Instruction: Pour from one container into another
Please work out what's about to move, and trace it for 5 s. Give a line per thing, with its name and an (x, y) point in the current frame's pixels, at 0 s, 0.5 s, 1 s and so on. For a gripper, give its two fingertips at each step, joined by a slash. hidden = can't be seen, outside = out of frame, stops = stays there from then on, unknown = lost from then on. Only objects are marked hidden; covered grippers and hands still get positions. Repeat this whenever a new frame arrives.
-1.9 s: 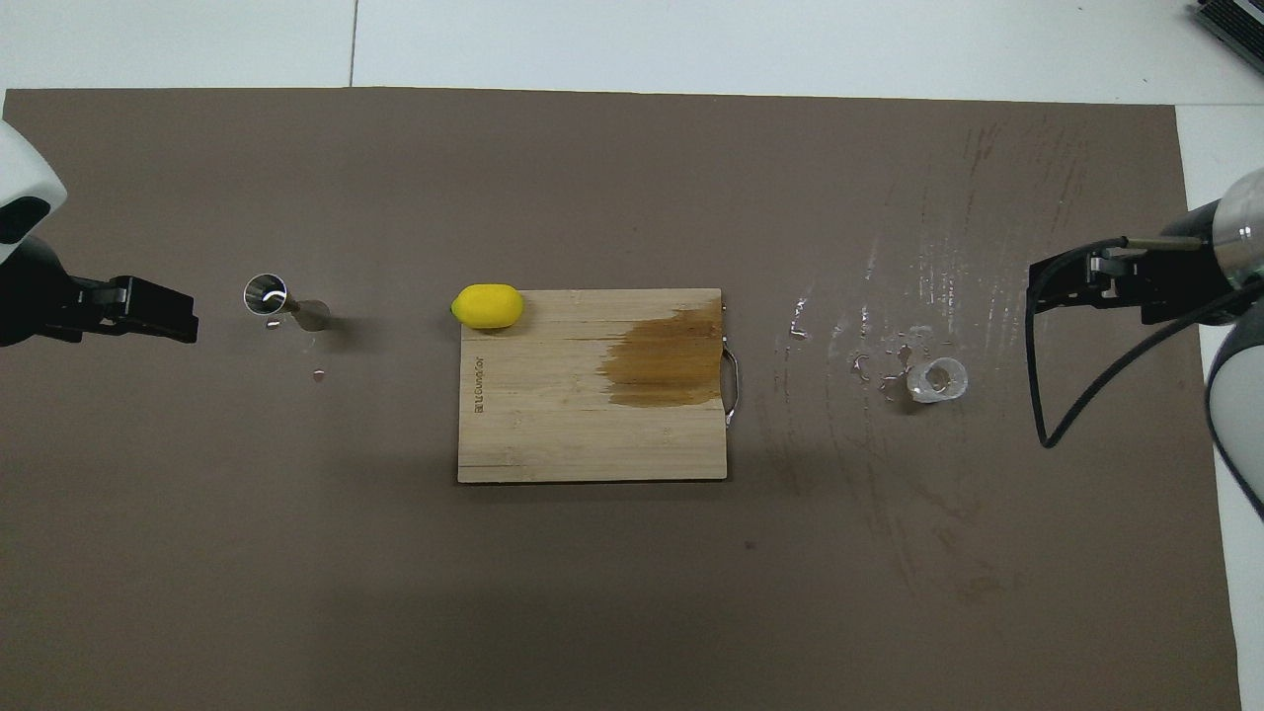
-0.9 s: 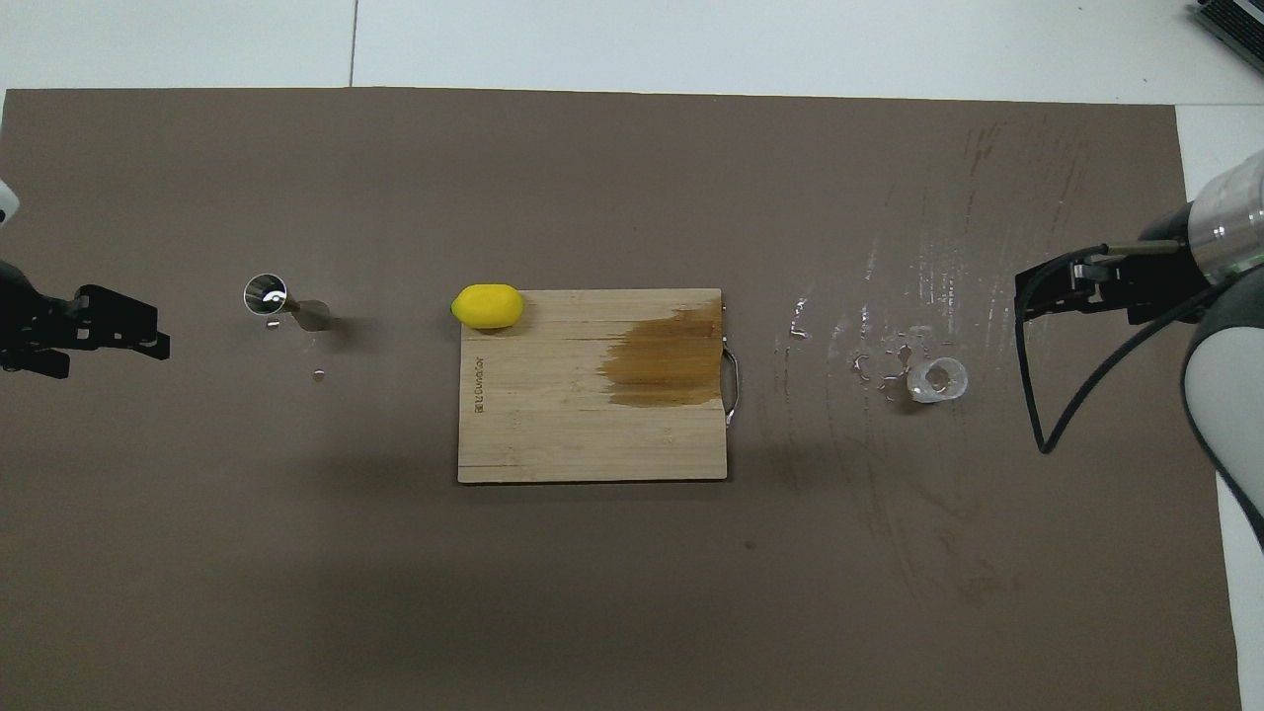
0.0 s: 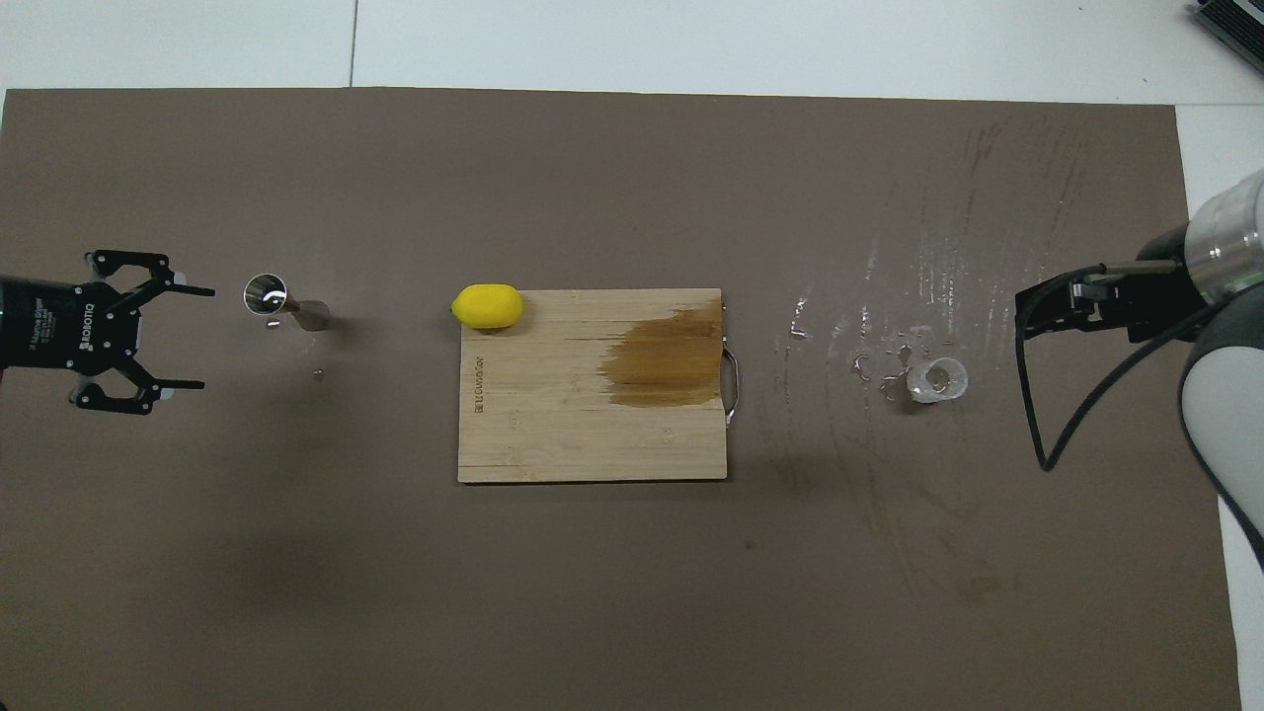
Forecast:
steel jigger: (282, 302) (282, 302) (282, 302) (282, 302) (282, 302) (282, 302) (282, 302) (282, 302) (282, 300) (297, 276) (430, 230)
robot's left gripper: (205, 293)/(197, 378) (180, 262)/(219, 329) (210, 280)/(251, 338) (230, 271)/(272, 325) (245, 269)/(288, 320) (248, 268)/(289, 317) (248, 265)/(288, 312) (246, 260)/(287, 304) (261, 265)/(287, 293) (276, 240)/(302, 269) (417, 190)/(441, 226)
robot's right gripper: (1130, 329)/(1024, 326) (1130, 329)/(1024, 326) (1130, 329)/(1024, 326) (1130, 329)/(1024, 326) (1130, 329)/(1024, 326) (1130, 329)/(1024, 326) (1132, 325)/(1026, 321) (1136, 342)/(1043, 294) (1060, 352)/(1014, 270) (1025, 361)/(1006, 285) (995, 387)/(984, 317)

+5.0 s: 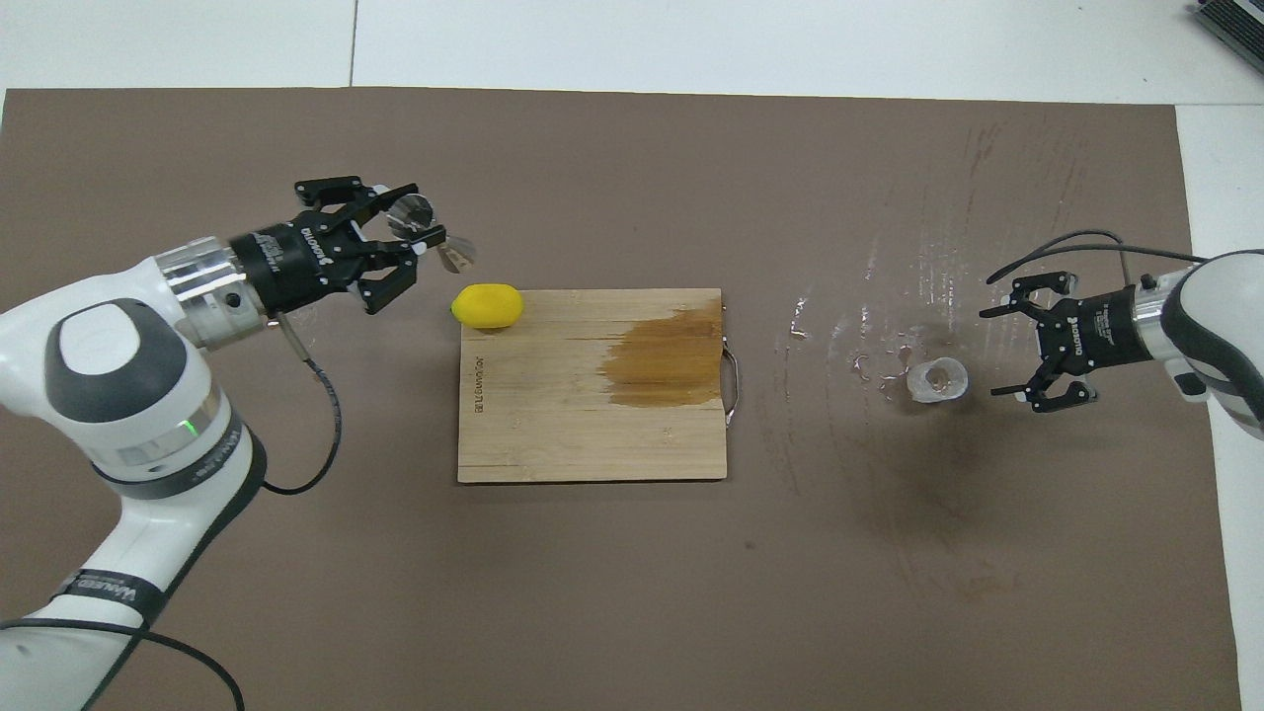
steel jigger: (429, 229) (609, 309) (661, 334) (664, 341) (664, 342) (663, 350) stops
small clear glass: (936, 379) (936, 379) (936, 379) (939, 378) (929, 361) (890, 352) (838, 352) (787, 339) (733, 323) (704, 334) (682, 348)
robot's left gripper: (415, 189)/(440, 226) (636, 280)/(660, 319) (670, 306)/(691, 343) (663, 310)/(684, 345) (662, 311)/(683, 345) (644, 299)/(683, 362) (621, 247)/(667, 321) (423, 155)/(460, 242) (326, 144)/(327, 232) (220, 192)/(167, 265) (194, 311)/(96, 335)
robot's right gripper: (995, 387)/(984, 316) (974, 409)/(967, 342) (935, 415)/(934, 349) (921, 398)/(922, 359) (929, 380)/(931, 343) (863, 370)/(862, 331) (830, 377)/(828, 337) (796, 363)/(792, 322) (739, 346)/(738, 303) (722, 353)/(717, 311) (710, 362)/(699, 321)

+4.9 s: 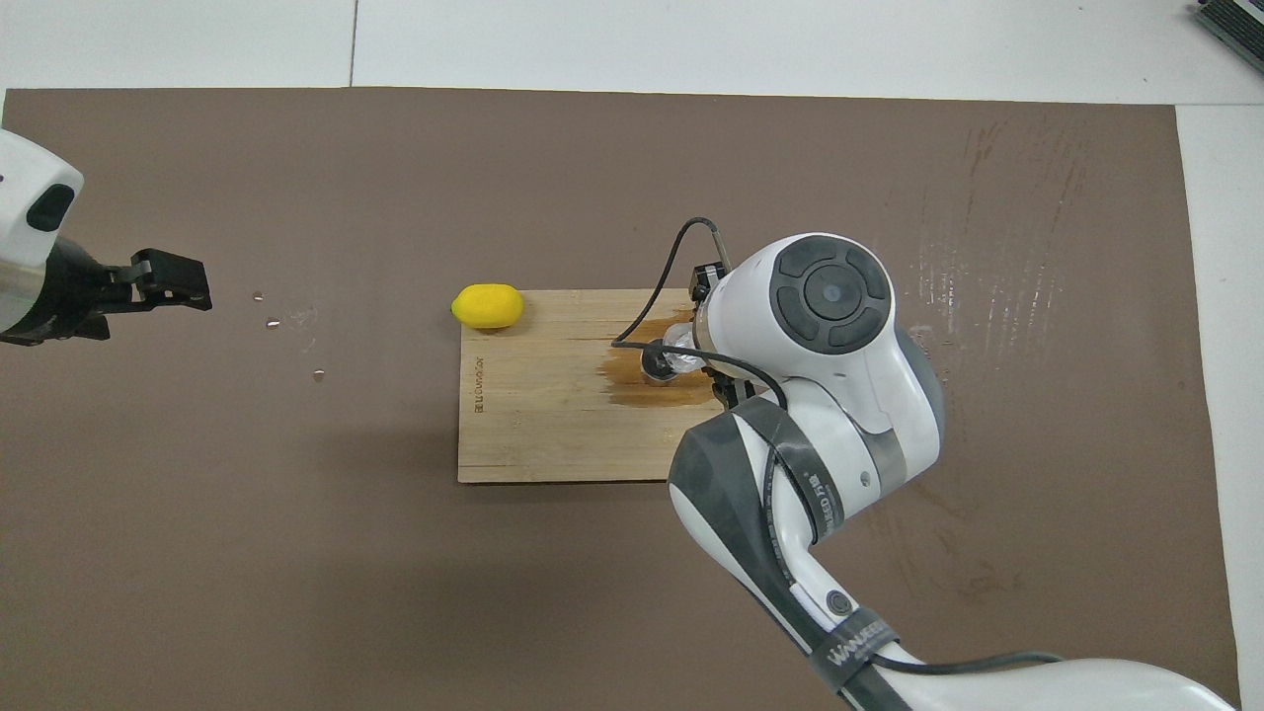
small clear glass: (683, 348) (671, 353) hidden hidden hidden hidden hidden (679, 344) (699, 329) (772, 294) (848, 300)
robot's left gripper: (198, 297)/(102, 325) (159, 347)/(49, 357) (168, 341)/(60, 350) (159, 347)/(49, 356) stops
robot's right gripper: (711, 361)/(701, 320) (708, 362)/(693, 322) (707, 359)/(689, 320) (710, 355)/(691, 316) (714, 351)/(694, 312) (712, 352)/(693, 313) (701, 362)/(684, 322) (710, 353)/(698, 311) (718, 346)/(715, 303) (769, 323)/(772, 281) (838, 331)/(841, 291)

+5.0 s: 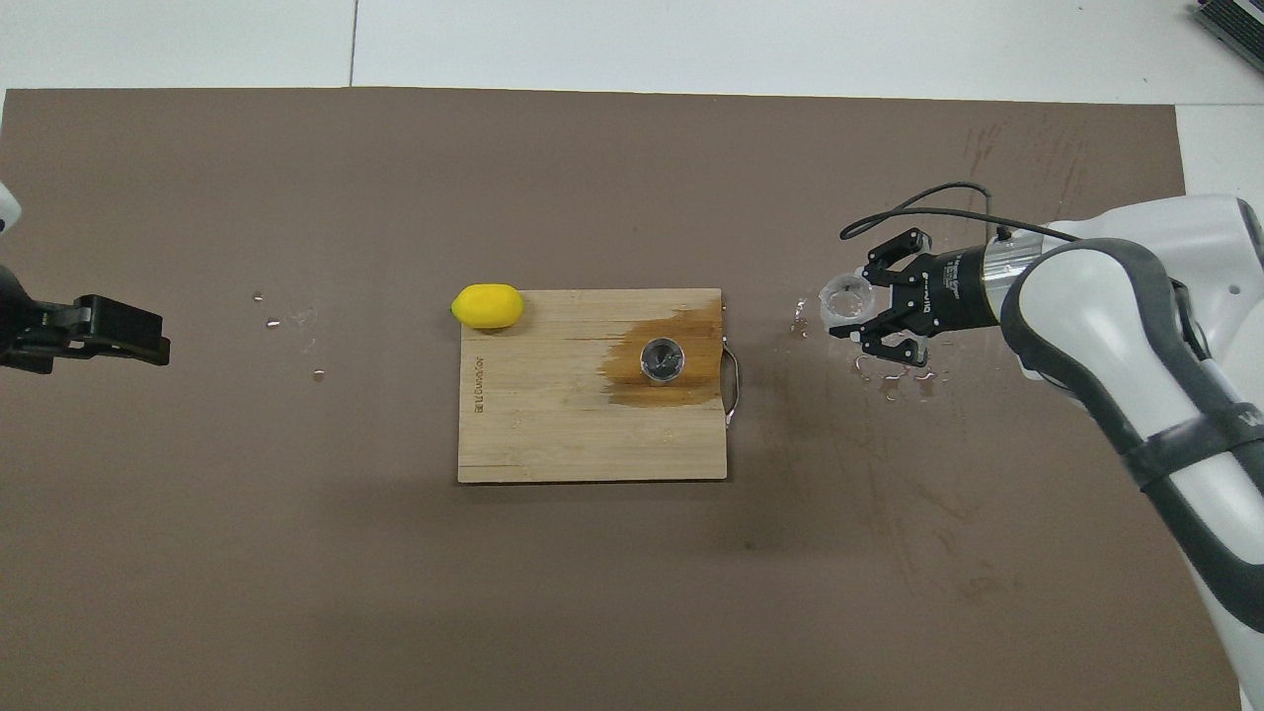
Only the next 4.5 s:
small clear glass: (847, 300) (913, 346) (959, 370) (977, 379) stops
robot's right gripper: (838, 330)/(841, 291) (897, 366)/(898, 328) (953, 396)/(951, 359) (962, 395)/(961, 359) (970, 395)/(968, 351) (1019, 393)/(1020, 324) (1057, 390)/(1036, 320) (996, 390)/(937, 346) (1026, 358)/(945, 337) (1130, 317)/(1029, 301)

